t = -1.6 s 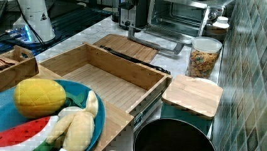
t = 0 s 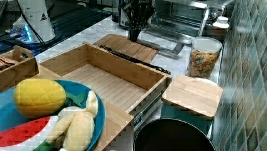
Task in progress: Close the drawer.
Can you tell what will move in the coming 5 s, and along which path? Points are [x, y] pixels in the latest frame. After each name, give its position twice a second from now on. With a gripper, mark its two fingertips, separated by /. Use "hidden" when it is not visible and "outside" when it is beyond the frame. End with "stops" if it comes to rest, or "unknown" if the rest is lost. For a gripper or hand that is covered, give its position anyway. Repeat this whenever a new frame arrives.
wooden drawer with black handle: [104, 84] [104, 85] [104, 85] [103, 85] [89, 95] [71, 108] [53, 120] stops
black robot gripper: [132, 41]/[134, 42] [131, 47]/[134, 48] [130, 53]/[133, 53] [129, 58]/[132, 59] [115, 67]/[118, 68] [98, 77]/[101, 77] [81, 86]/[83, 87] stops

